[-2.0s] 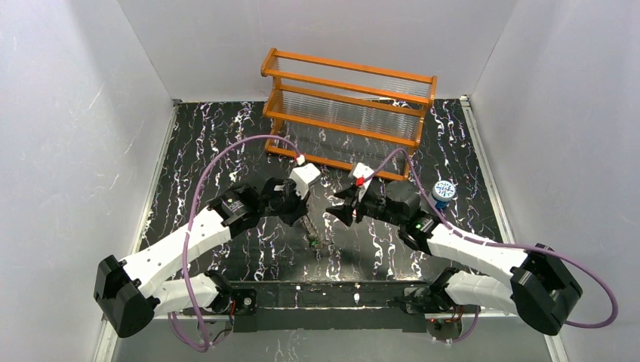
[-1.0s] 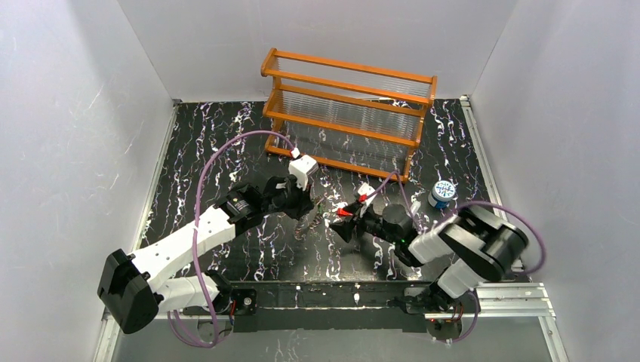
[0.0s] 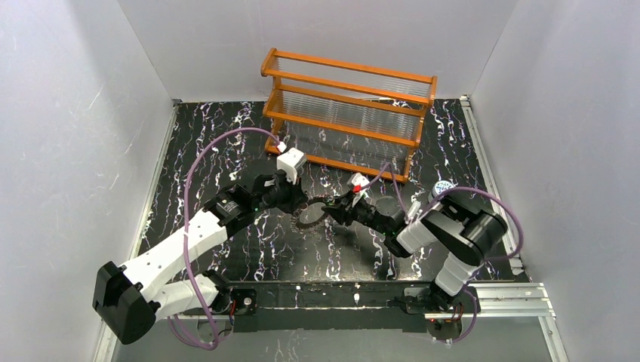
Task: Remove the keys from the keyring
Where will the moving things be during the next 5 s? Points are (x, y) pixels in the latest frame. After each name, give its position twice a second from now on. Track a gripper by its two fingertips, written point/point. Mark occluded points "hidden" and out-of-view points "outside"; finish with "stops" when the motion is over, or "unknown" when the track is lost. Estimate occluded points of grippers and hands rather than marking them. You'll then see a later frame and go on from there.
large metal keyring: (312, 214) (315, 223) (315, 231) (315, 237) (315, 234) (316, 231) (316, 229) (315, 231) (315, 228) stops
key with green tag: (329, 205) (329, 211) (331, 216) (333, 220) (329, 221) (324, 222) (321, 223) hidden hidden hidden (319, 213)
robot's left gripper: (306, 197)/(307, 197) (297, 193)/(310, 202) (314, 213)/(319, 221) (317, 222)/(317, 222) (315, 222)/(315, 223) (314, 217)/(315, 217) (314, 215)/(314, 215) (315, 212)/(315, 213) (313, 211)/(313, 211) stops
robot's right gripper: (322, 206)/(326, 201) (326, 216)/(329, 211) (326, 222)/(328, 217) (327, 226)/(329, 220) (329, 226)/(333, 213) (332, 223)/(337, 209) (321, 227)/(327, 214) (316, 225)/(322, 213) (306, 227)/(316, 214) (304, 215)/(313, 205) (314, 212)/(315, 211)

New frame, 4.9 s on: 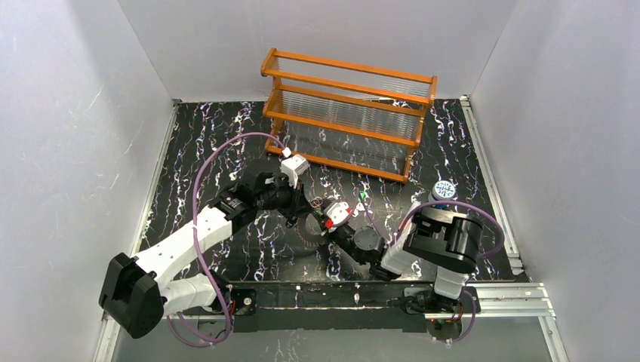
large metal keyring: (314, 226) (313, 223) (320, 219) (333, 225) (329, 227) (332, 223) (336, 215) (340, 222) stops
robot's left gripper: (313, 208)/(313, 208) (311, 207)/(312, 207) (302, 200)/(309, 207) (304, 202)/(312, 215) (316, 204)/(323, 215) (335, 214)/(340, 221) (318, 212)/(324, 220) (329, 208)/(333, 218) (336, 211)/(338, 217) (343, 212)/(344, 215) (339, 214)/(339, 214)
robot's right gripper: (312, 212)/(313, 210) (318, 211)/(318, 210) (328, 210)/(328, 210) (339, 213)/(339, 212) (338, 217)/(338, 217) (341, 214)/(341, 214) (345, 208)/(345, 207) (345, 213)/(345, 212) (344, 214)/(344, 213) (344, 214)/(344, 214) (351, 218)/(351, 217)

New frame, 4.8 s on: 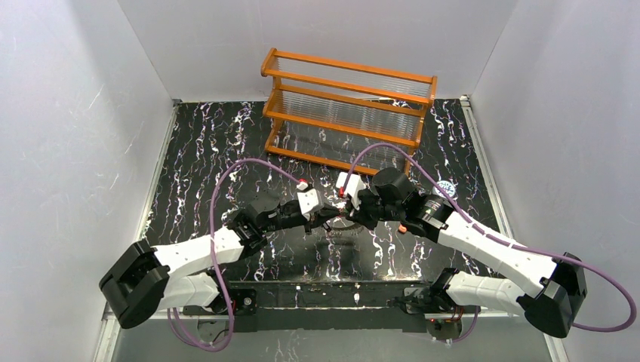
robot's left gripper: (341, 213)/(341, 213) (338, 217)/(338, 217) (336, 225)/(336, 225) (331, 222)/(333, 230) (331, 214)/(337, 225) (325, 212)/(331, 221) (333, 210)/(336, 215) (337, 210)/(339, 214) (339, 214)/(339, 214) (336, 220)/(336, 220) (334, 222)/(334, 222)
robot's right gripper: (346, 216)/(346, 216) (351, 221)/(351, 220) (350, 228)/(350, 228) (349, 224)/(349, 223) (347, 220)/(347, 219) (343, 219)/(343, 218) (341, 218)/(341, 218) (340, 218)/(340, 218) (342, 220)/(342, 220) (347, 225)/(347, 225) (344, 230)/(346, 225)

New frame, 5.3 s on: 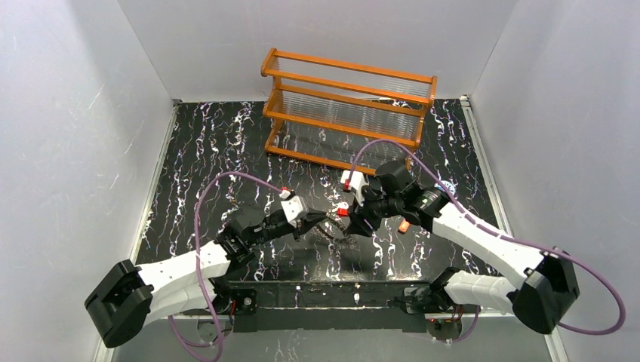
large metal keyring: (333, 230) (328, 229) (325, 228) (329, 230) (330, 232) (331, 231) (332, 229) (335, 220) (338, 213) (340, 216) (343, 221)
robot's left gripper: (327, 215)/(327, 215) (326, 216)/(326, 216) (327, 214)/(327, 214) (328, 212)/(328, 212) (328, 212)/(328, 212) (329, 215)/(329, 215) (327, 214)/(327, 214) (320, 197)/(327, 208) (320, 201)/(329, 214) (328, 202)/(334, 214) (336, 212)/(340, 222)
robot's right gripper: (346, 231)/(350, 218) (337, 218)/(340, 204) (331, 225)/(333, 211) (328, 221)/(329, 215) (329, 216)/(330, 211) (328, 215)/(329, 211) (327, 214)/(327, 214) (335, 197)/(335, 197) (339, 201)/(339, 201) stops

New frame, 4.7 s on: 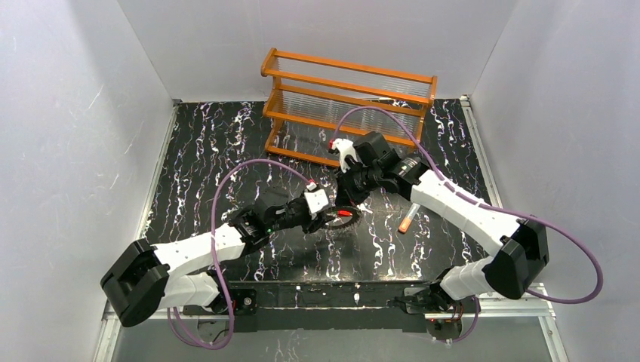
key with green tag: hidden (341, 221) (331, 212) (330, 213) (330, 215) hidden hidden hidden (328, 208) (328, 212) (330, 204)
robot's left gripper: (332, 208)/(335, 216) (331, 207)/(336, 218) (324, 205)/(329, 211) (320, 200)/(323, 203) (325, 206)/(328, 211) (327, 208)/(330, 213) (329, 208)/(333, 215) (330, 210)/(333, 215) (329, 210)/(329, 210) (327, 211)/(327, 211) (328, 200)/(328, 200)

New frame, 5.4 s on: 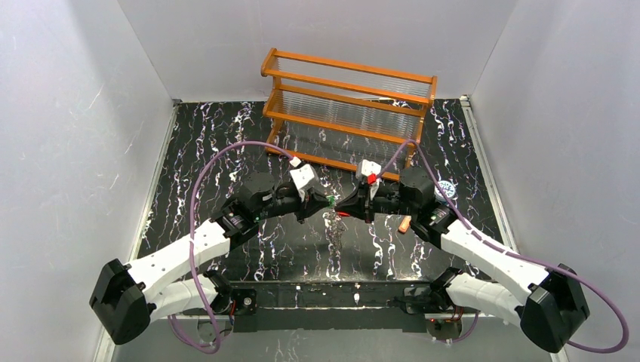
large metal keyring: (335, 225) (329, 224) (326, 227) (326, 236) (326, 237) (327, 236) stops
key with green tag: (331, 201) (327, 206) (323, 211) hidden hidden hidden hidden hidden (322, 217) stops
robot's left gripper: (330, 199)/(330, 199) (328, 206)/(328, 206) (324, 213)/(324, 213) (322, 216)/(322, 216) (323, 217)/(323, 217) (324, 217)/(324, 217) (324, 215)/(324, 216) (317, 205)/(320, 214) (319, 217)/(321, 221) (317, 218)/(319, 220) (325, 226)/(326, 228)
robot's right gripper: (334, 208)/(334, 208) (328, 213)/(328, 213) (328, 224)/(331, 214) (329, 220)/(332, 204) (329, 225)/(329, 210) (325, 221)/(325, 208) (324, 213)/(324, 213) stops

